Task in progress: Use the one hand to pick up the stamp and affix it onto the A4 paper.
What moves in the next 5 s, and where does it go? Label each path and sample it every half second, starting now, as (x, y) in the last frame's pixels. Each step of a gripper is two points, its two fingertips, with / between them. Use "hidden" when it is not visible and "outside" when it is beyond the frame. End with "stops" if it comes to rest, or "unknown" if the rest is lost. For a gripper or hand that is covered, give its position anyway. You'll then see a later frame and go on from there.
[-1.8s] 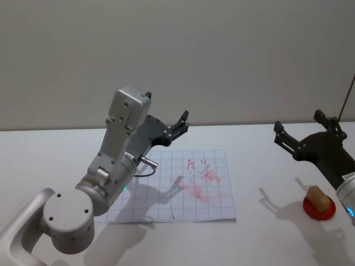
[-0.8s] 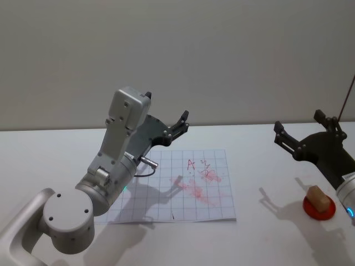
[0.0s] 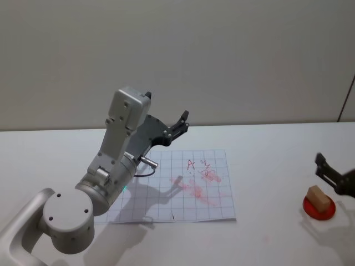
wooden stamp: (318, 199) (318, 199) (318, 199) (318, 199) (318, 199) (316, 198) (308, 193) (291, 175) (251, 153) (201, 156) (180, 170)
robot's right gripper: (317, 158)/outside (331, 185)/outside (317, 196)/(353, 187) (297, 197)/(330, 186) (291, 195)/(320, 185) (295, 192)/(311, 187) (299, 191)/(307, 188) (281, 169)/(288, 165) (238, 147)/(245, 143) (183, 152)/(189, 148) (166, 170)/(171, 165)

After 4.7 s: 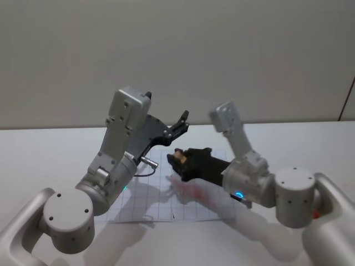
wooden stamp: (181, 161) (179, 176) (182, 182) (183, 187) (190, 171) (207, 154) (256, 154) (305, 154) (315, 172) (319, 186) (318, 193)
grid paper sheet with red marks: (166, 186) (166, 186) (167, 190) (168, 195) (171, 189) (173, 183) stops
round red ink pad: (312, 206) (312, 206) (313, 209) (314, 214) hidden hidden hidden (312, 206) stops
robot's right gripper: (170, 159)/(175, 155) (168, 175)/(173, 170) (173, 182)/(177, 178) (173, 192)/(177, 187) (174, 183)/(178, 179) (192, 143)/(198, 138) (238, 124)/(245, 121) (293, 151)/(300, 148) (306, 170)/(314, 167) (309, 185)/(316, 182) (307, 190)/(314, 187)

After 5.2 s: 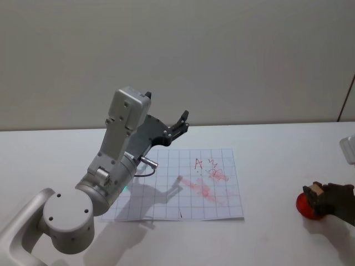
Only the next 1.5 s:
robot's right gripper: (306, 192)/(313, 188) (301, 195)/(316, 188) (295, 199)/(323, 186) unknown

